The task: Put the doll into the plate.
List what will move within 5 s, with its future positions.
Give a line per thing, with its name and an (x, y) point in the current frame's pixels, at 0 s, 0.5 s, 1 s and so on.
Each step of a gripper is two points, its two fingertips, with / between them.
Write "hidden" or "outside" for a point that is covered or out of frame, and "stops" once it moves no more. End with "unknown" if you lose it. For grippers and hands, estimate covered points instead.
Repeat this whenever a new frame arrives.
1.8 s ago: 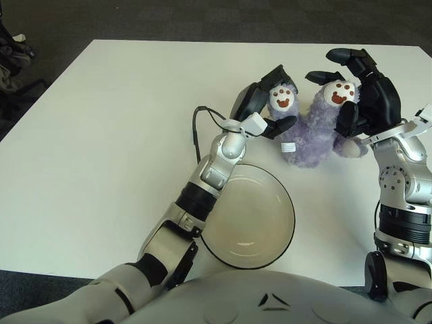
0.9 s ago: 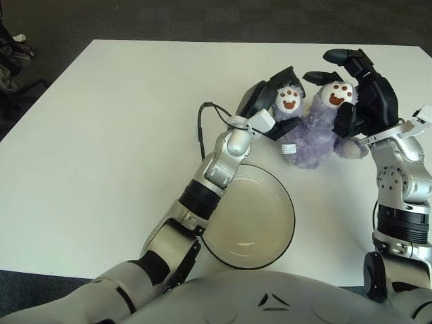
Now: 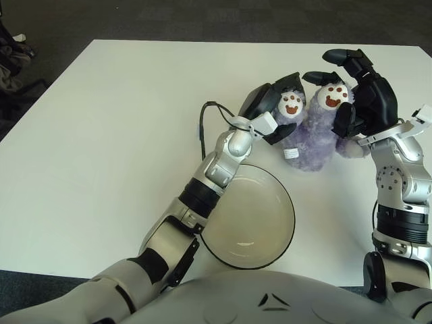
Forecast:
purple plush rabbit doll: (321, 128) (321, 128) (321, 128) (323, 128) (323, 128) (322, 127) (321, 126) (321, 126) (317, 125) (312, 124) (307, 125)
left gripper: (296, 125)/(305, 103) (296, 124)/(305, 103) (295, 124)/(304, 103) (295, 123)/(303, 102) (294, 123)/(303, 102) (293, 122)/(302, 101) (291, 121)/(300, 101) (291, 120)/(299, 100) (286, 119)/(294, 99) (280, 118)/(287, 98) (273, 116)/(281, 97)
right gripper: (345, 104)/(323, 56) (345, 104)/(323, 56) (345, 104)/(323, 56) (362, 107)/(350, 59) (381, 109)/(373, 52) (388, 108)/(380, 41) (388, 108)/(381, 40) (388, 108)/(381, 40) (387, 108)/(379, 40) (368, 112)/(361, 51) (349, 116)/(343, 61)

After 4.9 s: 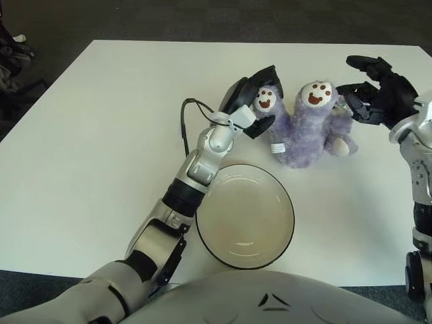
purple plush rabbit doll: (308, 124) (304, 126) (302, 127) stops
left gripper: (275, 117)/(282, 97) (268, 115)/(275, 96) (264, 114)/(272, 96) (264, 112)/(273, 95) (264, 112)/(272, 95) (263, 111)/(272, 95) (263, 110)/(271, 94) stops
right gripper: (354, 115)/(347, 60) (330, 120)/(328, 67) (316, 123)/(316, 71) (316, 124)/(315, 73) (314, 126)/(312, 73) (315, 128)/(315, 71) (314, 130)/(313, 76) (312, 136)/(309, 82) (311, 143)/(303, 85) (313, 144)/(299, 86) (314, 143)/(296, 84)

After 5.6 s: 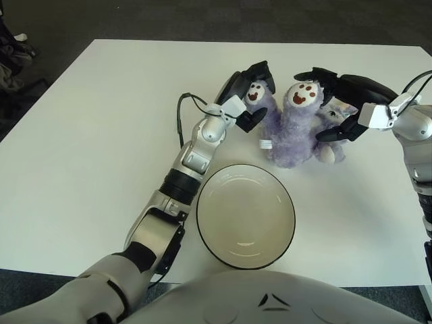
right gripper: (316, 137)/(294, 77) (316, 129)/(307, 62) (315, 127)/(311, 54) (310, 132)/(304, 62) (306, 139)/(294, 74) (302, 144)/(288, 81) (295, 146)/(280, 92) (294, 147)/(278, 98) (294, 148)/(277, 104) (297, 150)/(279, 105) (300, 150)/(280, 106)

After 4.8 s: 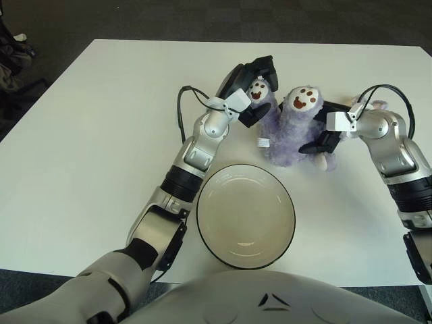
purple plush rabbit doll: (304, 124) (306, 125) (307, 125) (309, 125) (311, 124) (313, 123) (313, 120) (314, 117) (313, 114) (316, 101) (317, 92)
left gripper: (271, 103)/(275, 90) (271, 103)/(276, 90) (271, 102)/(276, 89) (271, 101)/(276, 88) (271, 100)/(276, 86) (270, 99)/(274, 85) (267, 95)/(272, 82) (263, 92)/(267, 79) (257, 87)/(260, 72) (250, 81)/(248, 69) (246, 79)/(242, 69)
right gripper: (299, 151)/(279, 106) (301, 149)/(282, 105) (303, 148)/(284, 104) (305, 147)/(287, 102) (307, 147)/(290, 101) (309, 146)/(293, 99) (310, 144)/(295, 95) (311, 140)/(297, 91) (310, 138)/(298, 86) (309, 130)/(300, 80) (309, 126)/(299, 74)

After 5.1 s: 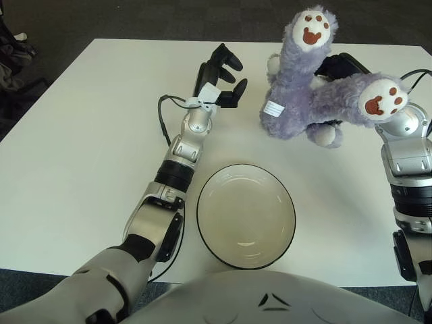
purple plush rabbit doll: (317, 90) (312, 90) (304, 94) (295, 101) (289, 108) (287, 113) (288, 121) (291, 125) (297, 137) (303, 142) (291, 139)
left gripper: (246, 79)/(242, 69) (242, 76)/(239, 68) (227, 75)/(225, 68) (210, 77)/(207, 70) (199, 80)/(197, 74) (197, 81)/(195, 76) (194, 83)/(191, 78) (193, 84)/(190, 79) (193, 84)/(191, 80) (194, 85)/(191, 80) (194, 88)/(191, 81)
right gripper: (308, 125)/(299, 73) (303, 127)/(291, 73) (296, 132)/(282, 77) (289, 139)/(274, 83) (283, 145)/(268, 90) (282, 149)/(266, 94) (283, 155)/(264, 100) (285, 159)/(264, 104) (288, 166)/(258, 110) (293, 170)/(251, 110) (293, 168)/(257, 109)

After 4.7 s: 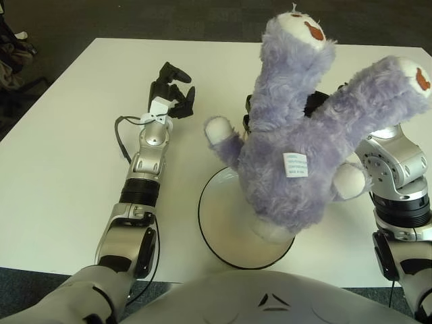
purple plush rabbit doll: (306, 141) (281, 138) (271, 142) (248, 165) (244, 168) (245, 167) stops
left gripper: (194, 86)/(190, 81) (194, 89)/(191, 82) (196, 88)/(193, 81) (196, 88)/(193, 80) (198, 88)/(195, 80) (199, 89)/(197, 80) (201, 89)/(198, 80) stops
right gripper: (295, 171)/(248, 108) (291, 167)/(263, 110) (290, 168)/(260, 116) (288, 163)/(249, 124) (289, 161)/(248, 124) (290, 160)/(250, 123) (291, 159)/(252, 122) (290, 148)/(254, 112) (296, 134)/(261, 99) (300, 124)/(269, 87) (297, 117)/(274, 76)

